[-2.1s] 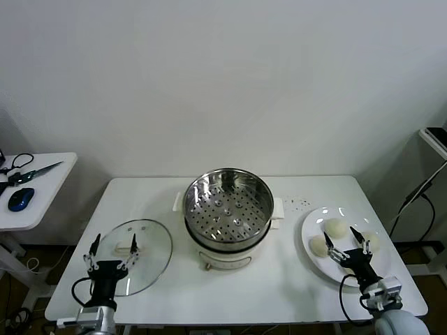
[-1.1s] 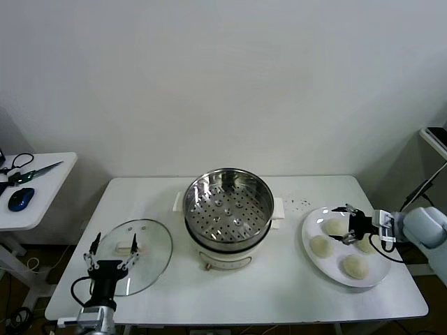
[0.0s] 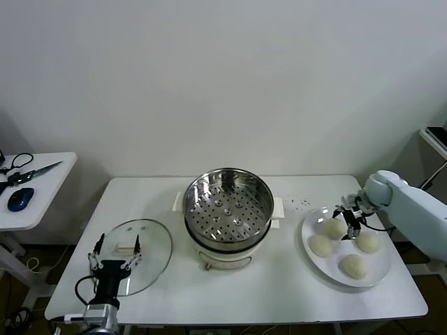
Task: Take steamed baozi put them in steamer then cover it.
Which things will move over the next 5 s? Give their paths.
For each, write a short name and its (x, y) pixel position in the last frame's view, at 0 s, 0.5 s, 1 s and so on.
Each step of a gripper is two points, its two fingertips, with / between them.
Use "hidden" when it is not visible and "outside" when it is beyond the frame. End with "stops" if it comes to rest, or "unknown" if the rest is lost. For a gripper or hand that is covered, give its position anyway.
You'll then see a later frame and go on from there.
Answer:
white baozi: (336, 228) (335, 227) (334, 226) (320, 191) (277, 185) (234, 180) (230, 187) (227, 192) stops
robot's left gripper: (104, 233)/(137, 234) (104, 234)/(137, 235) (103, 234)/(137, 236) (106, 237)/(139, 239) (106, 241)/(139, 244) (103, 242)/(136, 245) (102, 243)/(136, 246) (101, 243)/(135, 246) (103, 242)/(137, 244) (105, 242)/(138, 244) (103, 246)/(137, 248)
robot's right gripper: (335, 219)/(343, 241) (334, 220)/(342, 240) (334, 216)/(342, 234) (307, 175)/(321, 191) (251, 162)/(272, 170) (221, 183)/(244, 184) (218, 192)/(240, 192) (218, 188)/(243, 189) (243, 166)/(266, 180) (304, 187)/(315, 211) (324, 223)/(332, 248)

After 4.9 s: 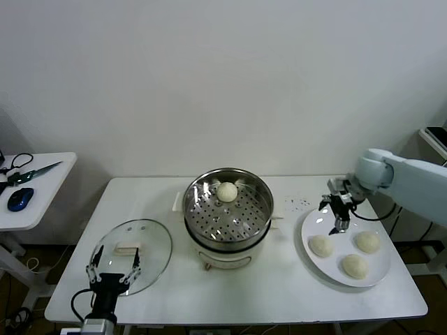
white baozi: (321, 246) (321, 246) (321, 240) (321, 233) (298, 222) (260, 209) (221, 196) (211, 204) (208, 213) stops
robot's left gripper: (103, 245)/(137, 247) (104, 248)/(138, 250) (104, 249)/(138, 251) (105, 249)/(139, 251) (112, 247)/(145, 249) (118, 245)/(151, 249) (120, 242)/(153, 246) (117, 240)/(150, 243) (117, 237)/(150, 240) (117, 235)/(151, 238) (115, 239)/(148, 242)
robot's right gripper: (323, 218)/(332, 242) (323, 234)/(330, 258) (320, 238)/(326, 258) (322, 232)/(327, 251) (304, 181)/(308, 199) (251, 158)/(255, 177) (215, 185)/(220, 204) (209, 203)/(214, 222) (211, 198)/(218, 222) (254, 184)/(263, 208) (318, 213)/(328, 239)

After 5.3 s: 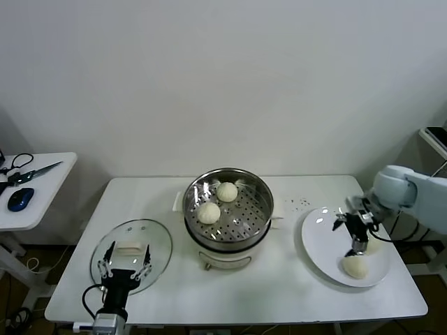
white baozi: (355, 266) (355, 266) (355, 265) (347, 246) (316, 190) (255, 185) (246, 204) (236, 223) (233, 232) stops
robot's left gripper: (115, 241)/(148, 244) (114, 244)/(147, 248) (114, 244)/(147, 248) (116, 243)/(149, 247) (120, 244)/(152, 248) (119, 245)/(151, 250) (114, 251)/(147, 255) stops
robot's right gripper: (339, 237)/(351, 263) (351, 253)/(362, 280) (353, 256)/(364, 280) (345, 241)/(357, 262) (300, 181)/(320, 194) (240, 187)/(263, 190) (220, 223)/(243, 223) (221, 234)/(246, 233) (221, 217)/(249, 218) (262, 173)/(282, 190) (329, 199)/(342, 222)

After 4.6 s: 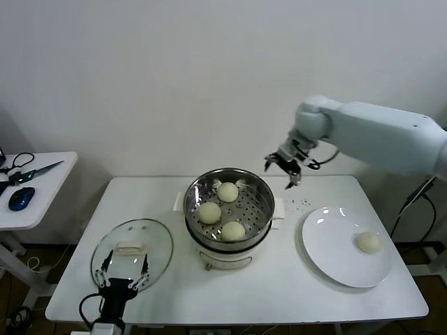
white baozi: (368, 241) (368, 241) (368, 241) (368, 241) (364, 235) (344, 204) (318, 180) (272, 184) (252, 190) (250, 198) (248, 206)
robot's left gripper: (113, 250)/(146, 253) (112, 251)/(145, 254) (112, 253)/(145, 257) (114, 253)/(147, 257) (114, 253)/(147, 257) (115, 249)/(148, 253) (122, 245)/(155, 250) stops
robot's right gripper: (277, 173)/(295, 193) (337, 207)/(349, 230) (360, 229)/(370, 253) (366, 232)/(376, 256) (369, 234)/(376, 254) (362, 217)/(367, 237) (318, 163)/(322, 183) (266, 167)/(270, 186) (251, 192)/(256, 211) (250, 197)/(256, 218) (250, 188)/(257, 210)

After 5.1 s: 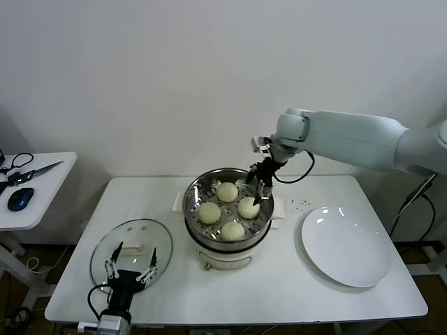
glass lid with white handle: (131, 257) (131, 257) (131, 257) (131, 257) (131, 257) (131, 257) (131, 257) (130, 256) (123, 251) (109, 236) (127, 213)
robot's left gripper: (124, 242)/(156, 248) (118, 239)/(150, 245) (113, 238)/(146, 246) (118, 234)/(142, 249) (135, 234)/(141, 251) (128, 229)/(130, 247) (128, 223)/(131, 239) (130, 229)/(132, 236) (128, 228)/(129, 229) (105, 211)/(106, 212) (123, 182)/(124, 184)
robot's right gripper: (249, 184)/(255, 206) (251, 160)/(248, 185) (278, 150)/(261, 169) (316, 174)/(293, 184) (347, 196)/(322, 201) (350, 208)/(325, 212) (351, 213)/(326, 218) (348, 215)/(324, 220) (348, 215)/(323, 220) (348, 214)/(324, 220) (347, 210)/(323, 217)

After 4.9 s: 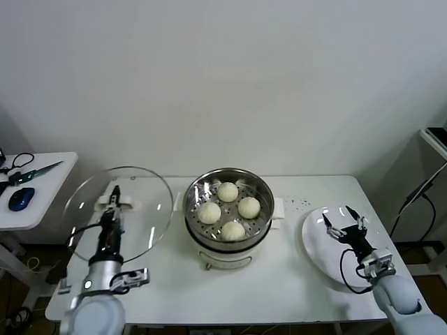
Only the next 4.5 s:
glass lid with white handle: (117, 214) (164, 208) (210, 201) (229, 201) stops
robot's left gripper: (113, 188)/(114, 190) (174, 166)/(174, 168) (221, 167)/(221, 169) (232, 175)/(232, 177) (229, 174)/(229, 176) (228, 178)/(228, 180) (228, 178)/(228, 180) (227, 176)/(228, 183) (223, 176)/(226, 195) (183, 178)/(197, 199)

